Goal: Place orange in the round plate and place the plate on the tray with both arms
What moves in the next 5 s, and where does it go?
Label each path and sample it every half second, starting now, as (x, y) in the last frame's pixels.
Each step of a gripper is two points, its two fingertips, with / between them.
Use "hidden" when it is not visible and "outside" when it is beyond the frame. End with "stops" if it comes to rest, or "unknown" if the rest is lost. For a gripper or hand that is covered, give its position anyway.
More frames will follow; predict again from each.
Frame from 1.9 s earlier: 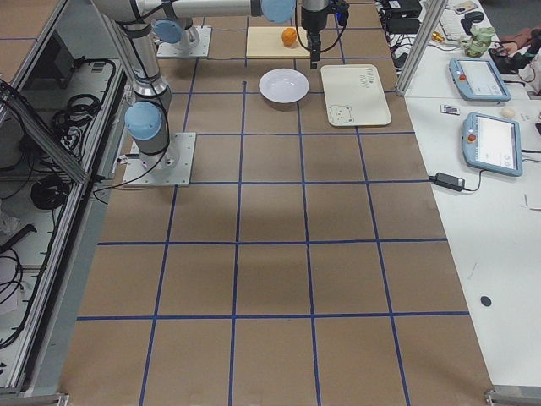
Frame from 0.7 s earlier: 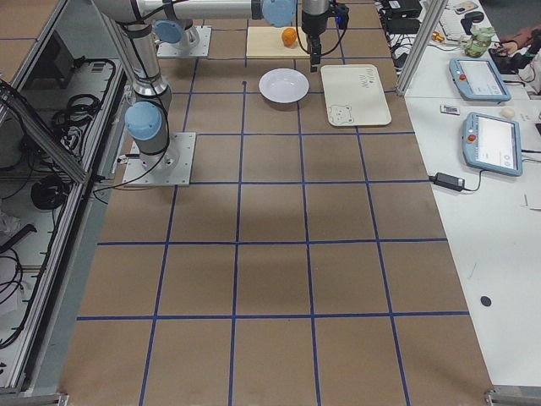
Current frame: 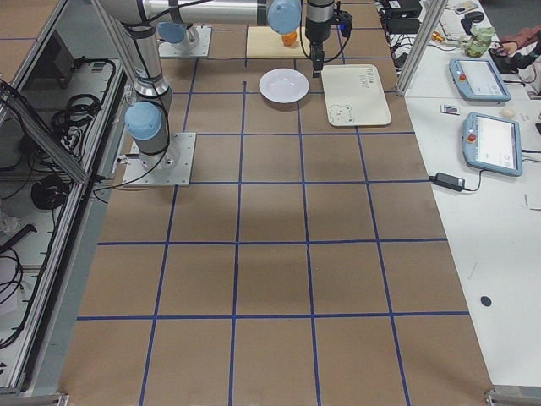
orange: (289, 37) (289, 37) (289, 38) (290, 39) (291, 39) (287, 51) (281, 68) (280, 78) hidden hidden hidden
left gripper: outside outside outside outside (291, 44)/(290, 37) (288, 55)/(286, 48) (284, 71)/(281, 64) (286, 74)/(284, 64) outside outside outside
right gripper: (316, 77)/(316, 71) (314, 78)/(314, 72) (313, 79)/(313, 73) (311, 78)/(311, 72) (309, 78)/(309, 72) (309, 78)/(309, 72) (309, 79)/(309, 73) (310, 79)/(310, 73) (306, 85)/(306, 79) (297, 96)/(297, 90) (288, 108)/(288, 100)

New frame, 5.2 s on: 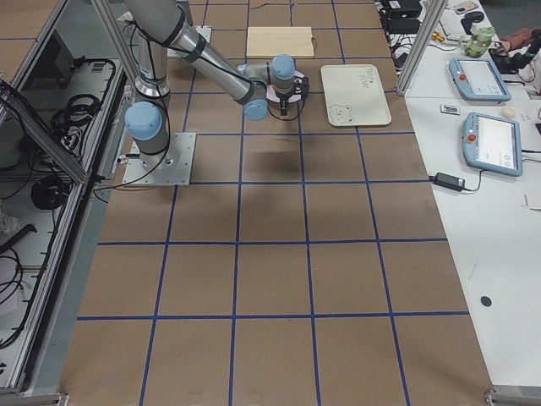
white round plate: (284, 85) (284, 85) (284, 85) (287, 85) (290, 84) (304, 83) (342, 80) (361, 83) (353, 90) stops
right gripper: (283, 113)/(283, 106) (282, 109)/(282, 103) (280, 105)/(281, 100) (282, 103)/(283, 98) (285, 103)/(286, 98) (298, 102)/(299, 96) (333, 99)/(334, 94) (352, 101)/(354, 96) (346, 108)/(347, 102) (342, 105)/(343, 99) (339, 103)/(339, 96)

